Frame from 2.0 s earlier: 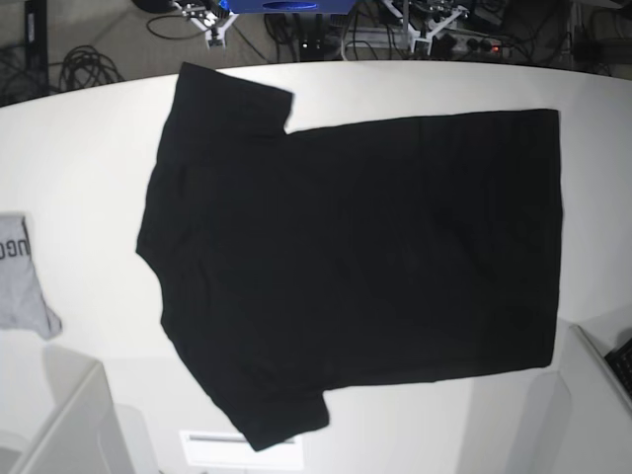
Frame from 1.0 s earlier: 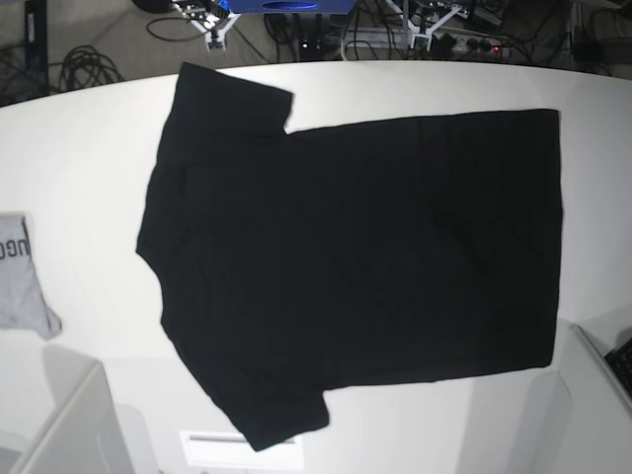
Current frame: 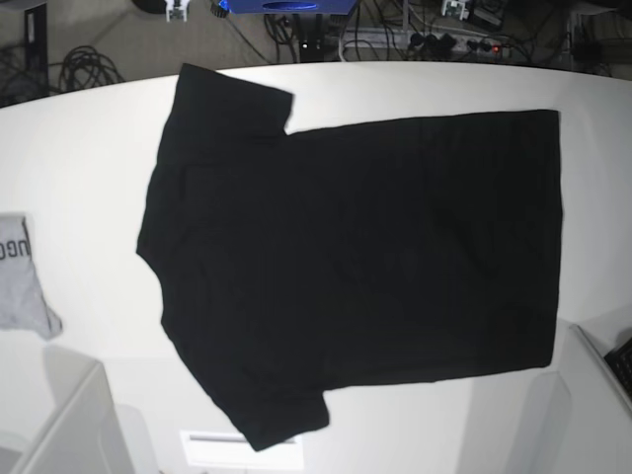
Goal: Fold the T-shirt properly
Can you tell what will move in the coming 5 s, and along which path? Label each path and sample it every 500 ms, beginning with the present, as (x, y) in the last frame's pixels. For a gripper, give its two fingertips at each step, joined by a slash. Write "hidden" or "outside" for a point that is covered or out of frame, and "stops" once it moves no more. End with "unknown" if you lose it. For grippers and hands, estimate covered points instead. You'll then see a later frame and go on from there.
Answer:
black T-shirt: (345, 253) (345, 253) (345, 253) (345, 253) (345, 253) (345, 253) (345, 253) (344, 251) (340, 244) (337, 238) (335, 238)
robot's left gripper: (447, 4)/(447, 4) (505, 24)/(505, 24) (537, 81)/(537, 81) (558, 92)/(543, 92) (568, 90)/(550, 93) (564, 89)/(548, 94) (581, 107)/(568, 116) (566, 116)/(554, 125) (555, 125)/(550, 128) (544, 123)/(543, 123) (545, 127)/(544, 127)
robot's right gripper: outside (140, 18)/(140, 18) (124, 87)/(124, 87) (187, 139)/(160, 132) (160, 143)/(139, 131) (194, 137)/(178, 130) (187, 129)/(187, 129) (188, 130)/(187, 129) (188, 131)/(188, 130) (182, 114)/(181, 114) (178, 121)/(177, 121)

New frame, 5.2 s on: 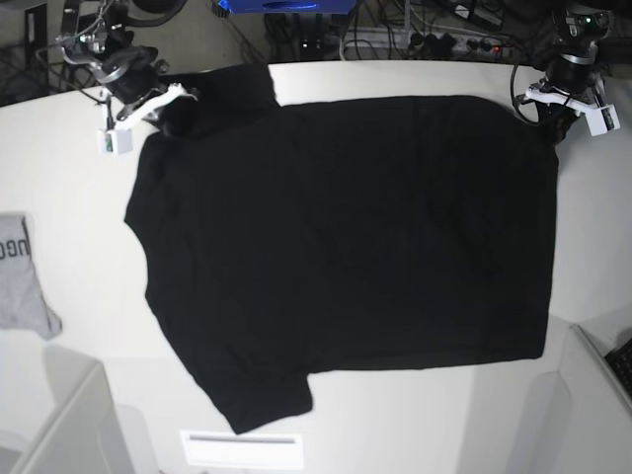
black T-shirt: (335, 238) (337, 253) (337, 276) (338, 285) stops
robot's left gripper: (547, 146)/(546, 146) (561, 179)/(561, 179) (569, 200)/(568, 200) (569, 218)/(568, 219) (557, 239)/(557, 240) (558, 242)/(557, 242) (603, 225)/(583, 243) (621, 206)/(599, 222) (616, 187)/(593, 203) (623, 129)/(602, 163) (599, 142)/(577, 174)
robot's right gripper: (178, 141)/(178, 141) (181, 210)/(181, 210) (175, 247)/(174, 246) (169, 279)/(169, 279) (194, 280)/(193, 280) (192, 292)/(192, 292) (180, 312)/(155, 304) (115, 271)/(94, 255) (127, 225)/(114, 205) (143, 223)/(139, 198) (137, 230)/(133, 206)

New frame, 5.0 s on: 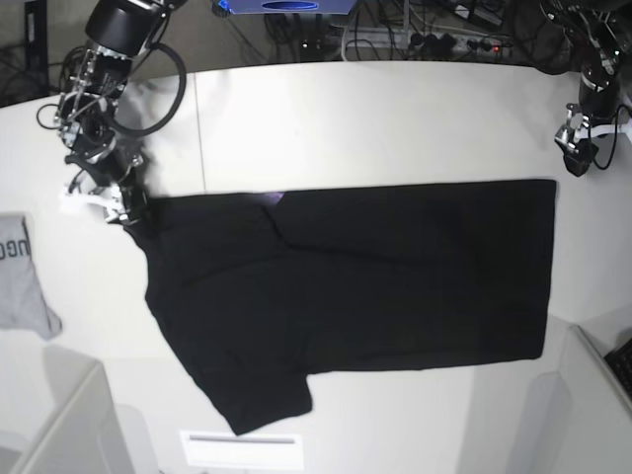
black T-shirt: (338, 287) (338, 287) (338, 287) (338, 286) (339, 272) (337, 239) (338, 229) (339, 223) (342, 218) stops
robot's left gripper: (599, 142)/(577, 174) (580, 174)/(560, 207) (560, 198)/(547, 219) (551, 200)/(550, 201) (552, 183)/(551, 184) (554, 144)/(553, 146) (554, 139)/(553, 140) (559, 136)/(558, 137) (580, 131)/(564, 146) (615, 116)/(591, 146) outside/(624, 134)
robot's right gripper: (137, 230)/(133, 206) (138, 226)/(134, 206) (139, 226)/(133, 209) (137, 216)/(136, 214) (128, 200)/(128, 198) (125, 168)/(124, 166) (122, 154)/(121, 152) (122, 152)/(121, 150) (130, 144)/(129, 142) (87, 152)/(79, 130) (73, 150)/(66, 127)

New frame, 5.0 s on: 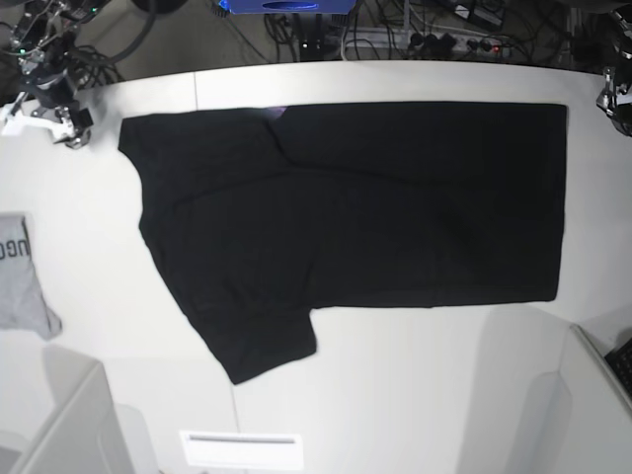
robot's left gripper: outside/(624, 134) outside/(616, 162) outside/(617, 160) outside outside outside outside (612, 273)/(580, 308) (588, 293)/(546, 316) (559, 290)/(515, 308) (547, 295)/(529, 302)
robot's right gripper: (73, 150)/(66, 127) (104, 228)/(92, 207) (136, 318)/(119, 301) (173, 347)/(151, 335) (194, 343)/(167, 331) (217, 338)/(187, 331) (201, 331)/(200, 331) stops

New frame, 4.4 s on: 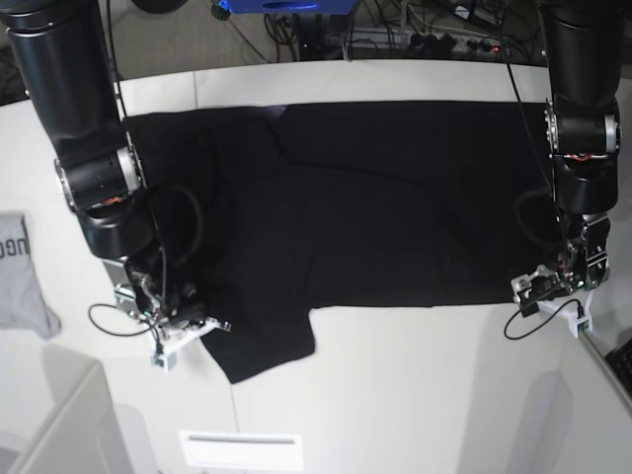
black T-shirt: (342, 217) (342, 217) (342, 217) (342, 214) (341, 206) (338, 191) (339, 177) (341, 167) (342, 161) (343, 158) (344, 154)
robot's left gripper: (567, 287)/(523, 307) (550, 294)/(526, 304) (530, 295)/(529, 296) (538, 295)/(536, 295) (559, 282)/(557, 282) (558, 240)/(556, 240) (567, 220)/(566, 221) (571, 195)/(570, 195) (572, 173)/(570, 173) (572, 140)/(571, 140) (573, 137)/(571, 137)
robot's right gripper: (198, 332)/(198, 332) (198, 331)/(198, 330) (199, 328)/(198, 327) (191, 314)/(190, 313) (184, 322)/(183, 322) (177, 297)/(176, 297) (185, 268)/(184, 268) (159, 250)/(159, 250) (169, 213)/(168, 213) (154, 198)/(153, 198) (156, 178)/(156, 178)

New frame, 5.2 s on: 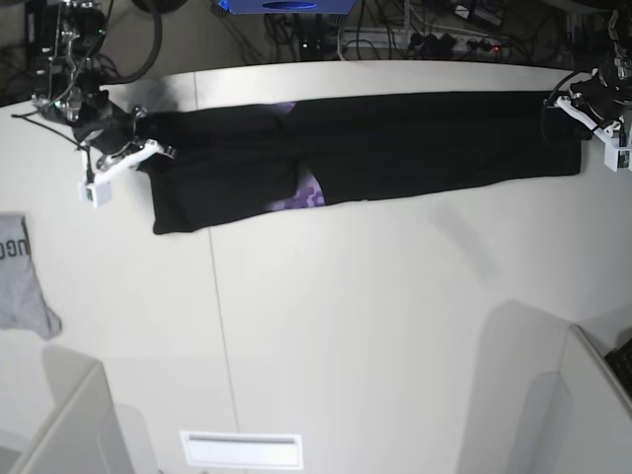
black T-shirt: (344, 154) (343, 158) (342, 161) (341, 169) (339, 178) stops
robot's left gripper: (574, 137)/(570, 137) (617, 135)/(577, 141) (563, 158)/(562, 159) (536, 162)/(535, 162) (537, 186)/(536, 187) (574, 199)/(573, 199) (522, 116)/(522, 116) (516, 98)/(515, 98) (521, 137)/(521, 137) (539, 168)/(538, 168) (561, 189)/(561, 189)
robot's right gripper: (157, 177)/(156, 177) (144, 182)/(136, 178) (186, 209)/(186, 209) (148, 220)/(148, 220) (145, 249)/(145, 249) (148, 261)/(147, 261) (164, 241)/(163, 241) (167, 238)/(167, 238) (167, 236)/(167, 236) (168, 236)/(167, 235) (169, 230)/(169, 230)

